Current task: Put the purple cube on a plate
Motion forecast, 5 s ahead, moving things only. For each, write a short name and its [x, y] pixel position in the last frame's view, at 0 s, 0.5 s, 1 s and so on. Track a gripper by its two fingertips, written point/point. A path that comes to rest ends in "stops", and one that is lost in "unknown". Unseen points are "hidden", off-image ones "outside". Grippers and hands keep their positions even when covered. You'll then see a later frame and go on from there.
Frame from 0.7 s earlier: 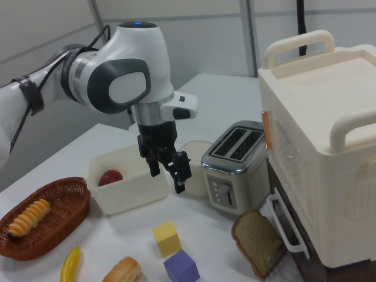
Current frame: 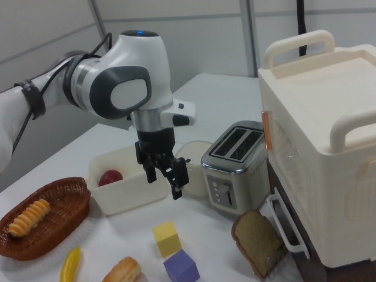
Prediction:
purple cube: [182, 268] [182, 268] [182, 268] [183, 267] [186, 266] [189, 264] [189, 263] [190, 263] hidden hidden hidden
gripper: [177, 198]/[154, 183] [168, 220]/[145, 206] [180, 249]/[157, 235] [195, 279]/[171, 265] [198, 281]/[174, 267] [198, 269]/[175, 254] [193, 271]/[171, 257] [195, 269]/[180, 260] outside outside [229, 267]/[201, 247]

